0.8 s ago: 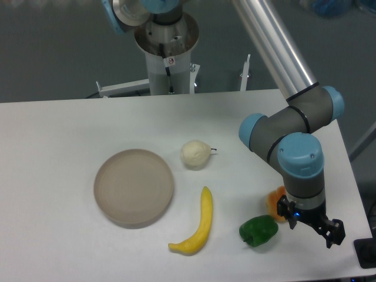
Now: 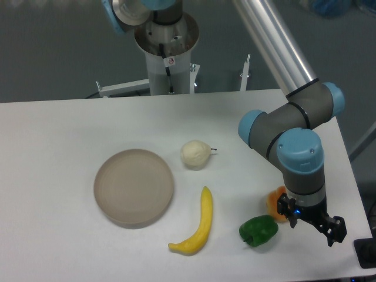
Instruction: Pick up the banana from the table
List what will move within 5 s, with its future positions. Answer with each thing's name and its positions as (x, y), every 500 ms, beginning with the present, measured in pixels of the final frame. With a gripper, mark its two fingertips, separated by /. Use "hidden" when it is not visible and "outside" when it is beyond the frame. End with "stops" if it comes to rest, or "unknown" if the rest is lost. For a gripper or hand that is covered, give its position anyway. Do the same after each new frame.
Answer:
gripper: (331, 242)/(296, 225) (329, 241)/(293, 225) (327, 236)/(289, 222) (290, 216)/(252, 209) (248, 216)/(213, 208) (225, 219)/(192, 209) (218, 225)/(187, 215) (217, 233)/(187, 223) (217, 234)/(188, 225) (208, 234)/(198, 230) (209, 233)/(201, 230)

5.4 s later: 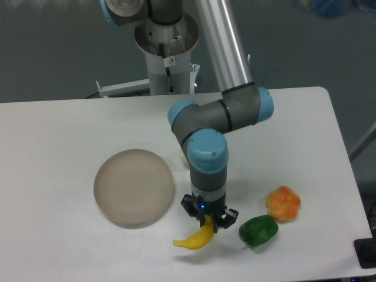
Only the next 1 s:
yellow banana: (204, 226) (251, 196) (276, 182)
gripper: (215, 229)/(206, 226) (264, 200)/(255, 197) (288, 188)/(279, 184)

